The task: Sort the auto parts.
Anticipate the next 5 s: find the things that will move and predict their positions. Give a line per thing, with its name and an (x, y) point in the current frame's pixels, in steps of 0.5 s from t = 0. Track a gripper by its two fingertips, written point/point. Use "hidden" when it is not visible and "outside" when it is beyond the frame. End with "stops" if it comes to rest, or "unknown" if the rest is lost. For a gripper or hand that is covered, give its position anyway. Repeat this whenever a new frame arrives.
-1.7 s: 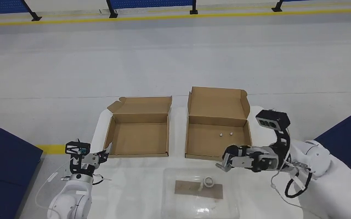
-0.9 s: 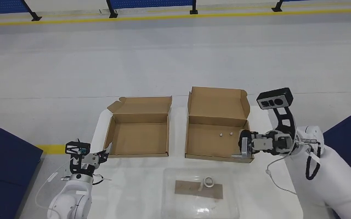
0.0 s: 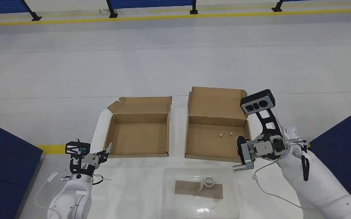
L-shaped metal part: (245, 158) (255, 150) (265, 141) (266, 137) (284, 139) (286, 144) (294, 144) (305, 142) (305, 142) (267, 142) (248, 145)
robot's right gripper: (252, 151)/(243, 153) (274, 143)/(263, 146) (276, 124)/(266, 128) (273, 129)/(263, 132) (287, 131)/(276, 134) (299, 134)/(287, 137) (276, 141)/(265, 144) (313, 133)/(300, 136) (313, 133)/(300, 136) (277, 133)/(267, 135) (245, 141)/(241, 142)

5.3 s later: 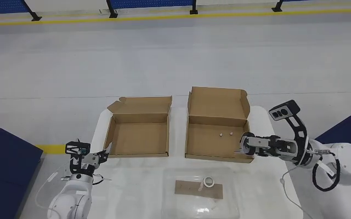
L-shaped metal part: (242, 147) (234, 129) (229, 129) hidden hidden hidden hidden hidden hidden hidden (214, 137)
robot's right gripper: (245, 141)/(241, 142) (234, 124)/(235, 125) (228, 125)/(230, 126) (225, 117)/(228, 118) (216, 125)/(219, 126) (214, 129)/(217, 129) (211, 135)/(214, 135) (210, 136)/(213, 136) (210, 136)/(213, 136) (204, 135)/(216, 134) (195, 130)/(221, 129)

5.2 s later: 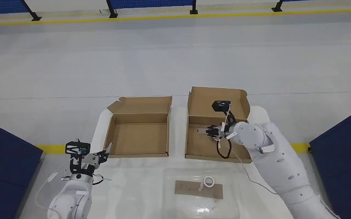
robot's left gripper: (80, 139)/(115, 143) (80, 139)/(115, 143) (80, 139)/(115, 143) (80, 139)/(115, 143) (96, 134)/(130, 146) (118, 131)/(148, 151) (131, 139)/(159, 163) (164, 158)/(186, 192) (173, 166)/(192, 203) (192, 174)/(206, 215) (193, 173)/(206, 212)
robot's right gripper: (197, 130)/(221, 129) (219, 140)/(229, 136) (247, 148)/(242, 142) stops

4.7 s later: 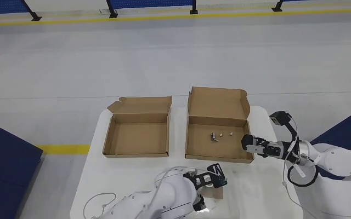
robot's left gripper: (192, 172)/(206, 211) (192, 172)/(206, 210) (192, 171)/(206, 208) (192, 171)/(206, 208) (199, 174)/(211, 212) (204, 171)/(213, 207) (211, 188)/(211, 190) (213, 186)/(213, 187) (211, 180)/(211, 181) (210, 179)/(211, 180) (209, 177)/(211, 183)
robot's right gripper: (247, 148)/(241, 142) (247, 148)/(241, 142) (248, 146)/(242, 140) (272, 149)/(252, 142) stops

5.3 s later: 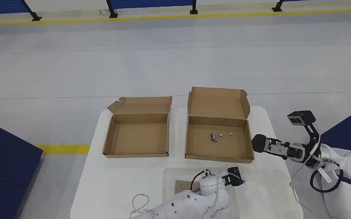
robot's left gripper: (209, 177)/(211, 183) (210, 177)/(212, 185) (210, 176)/(213, 188) (210, 174)/(214, 191) (209, 171)/(215, 196) (208, 173)/(214, 197) (207, 176)/(214, 197) (207, 180)/(212, 196) (207, 179)/(212, 194) (209, 181)/(212, 190) (210, 183)/(212, 189)

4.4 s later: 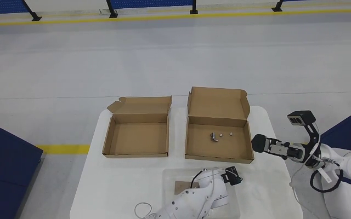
robot's left gripper: (208, 180)/(213, 192) (210, 183)/(212, 189) (207, 179)/(212, 191) (208, 178)/(213, 195) (208, 181)/(213, 198) (209, 181)/(214, 198) (208, 184)/(212, 199) (209, 188)/(211, 196) (212, 190)/(212, 191) (211, 188)/(211, 189) (203, 189)/(203, 190)

